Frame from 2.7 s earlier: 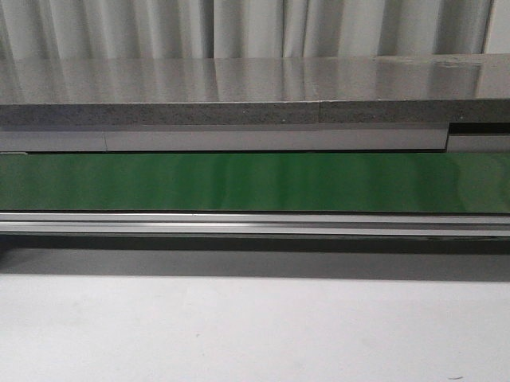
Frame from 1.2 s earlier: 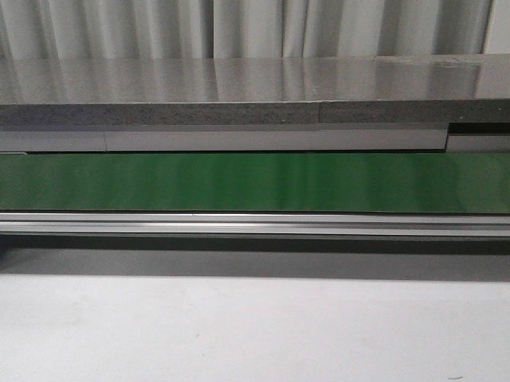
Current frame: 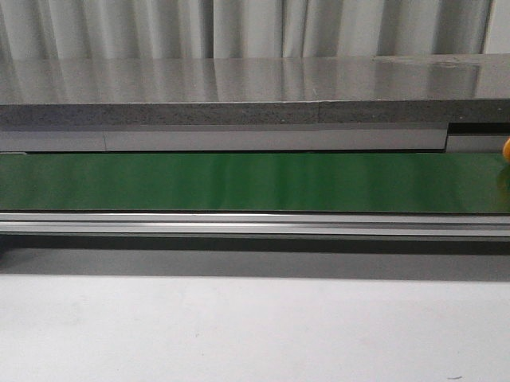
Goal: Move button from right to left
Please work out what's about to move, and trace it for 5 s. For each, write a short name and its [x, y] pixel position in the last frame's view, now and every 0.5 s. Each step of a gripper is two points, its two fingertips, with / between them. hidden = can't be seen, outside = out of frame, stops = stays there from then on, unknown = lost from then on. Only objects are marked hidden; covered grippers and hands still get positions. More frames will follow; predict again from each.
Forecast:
yellow push button switch: [507, 150] [494, 157] [475, 161] [441, 162] [405, 162] [370, 162] [335, 162] [302, 162] [269, 162] [236, 162] [203, 162]

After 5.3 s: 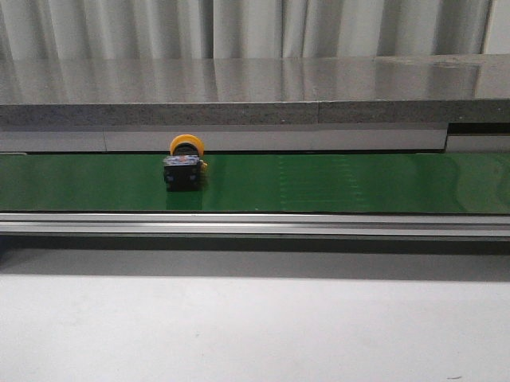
yellow push button switch: [185, 162] [152, 162] [119, 162] [94, 162] [82, 146] hidden hidden hidden hidden hidden hidden
gripper: outside [8, 117]/[91, 105] [50, 149]/[131, 135] [66, 182]/[127, 173] [55, 165]/[96, 162] outside outside outside outside outside outside

